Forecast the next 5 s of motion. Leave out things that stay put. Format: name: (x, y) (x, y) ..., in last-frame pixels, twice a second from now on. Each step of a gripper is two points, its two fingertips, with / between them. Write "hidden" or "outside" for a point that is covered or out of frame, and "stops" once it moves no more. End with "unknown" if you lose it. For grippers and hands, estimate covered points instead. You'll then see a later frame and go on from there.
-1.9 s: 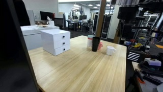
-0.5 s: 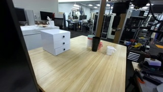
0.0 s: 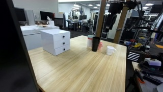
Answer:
gripper: (110, 30)/(107, 32) (106, 30)/(102, 32) (104, 30)/(100, 32) (103, 31)/(98, 32) (102, 33)/(98, 34) (100, 35)/(96, 36) (97, 37)/(94, 38) (96, 39)/(93, 41) (97, 41)/(93, 43) (96, 44)/(95, 45) (97, 43)/(97, 43)

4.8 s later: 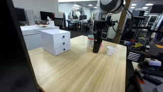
tall black cup: (97, 45) (98, 45) (100, 44) (102, 47) stops
gripper: (96, 44)/(96, 44) (97, 43)/(97, 43) (99, 43)/(98, 43) (104, 43)/(102, 44) (107, 31)/(103, 32) (108, 31)/(101, 31) (104, 34)/(96, 34) (100, 34)/(92, 33) (98, 36)/(91, 36) (98, 40)/(92, 40) (96, 40)/(93, 40)

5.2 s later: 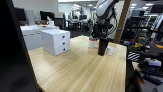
nested white, red and teal mugs: (92, 42) (94, 43) (93, 38) (92, 29) (94, 25) (99, 28) (103, 31) (105, 33) (106, 33) stops
gripper: (96, 41)/(95, 41) (97, 42)/(97, 42) (96, 37)/(95, 37) (94, 27)/(94, 27) (97, 24)/(96, 24) (103, 27)/(102, 27) (106, 30)/(106, 30) (109, 32)/(108, 32) (110, 32)/(109, 32) stops

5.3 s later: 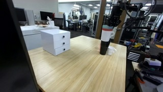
nested white, red and teal mugs: (107, 33) (106, 32) (105, 32) (105, 32) (105, 32) (105, 32) (106, 33) (107, 34) (107, 35) (108, 38) (108, 39)
gripper: (110, 32)/(110, 32) (110, 30)/(109, 30) (108, 31)/(108, 31) (108, 32)/(108, 32) (108, 32)/(108, 32) (108, 32)/(108, 32) (110, 34)/(108, 33) (112, 36)/(107, 36) (111, 37)/(110, 37) (113, 36)/(110, 36) (115, 26)/(107, 25)

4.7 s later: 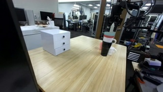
gripper: (114, 31)/(108, 31) (115, 23)/(107, 22) (119, 23)/(110, 21) (118, 28)/(109, 27) (117, 31)/(109, 31) (117, 34)/(108, 34) (116, 37)/(108, 37) (116, 40)/(108, 39) (112, 42)/(105, 42) (110, 43)/(102, 43) (109, 45)/(103, 45)

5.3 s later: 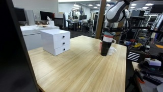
pink mug: (103, 46) (104, 45) (104, 41) (103, 34) (102, 26) (104, 23) (107, 25) (109, 27) (111, 28) (112, 30) (113, 31)
gripper: (108, 45)/(104, 46) (106, 45)/(106, 45) (106, 42)/(106, 42) (106, 33)/(105, 33) (104, 25)/(104, 25) (106, 22)/(106, 22) (110, 24)/(109, 24) (112, 27)/(112, 27) (113, 27)/(112, 27) (115, 28)/(114, 28) (115, 29)/(114, 30)

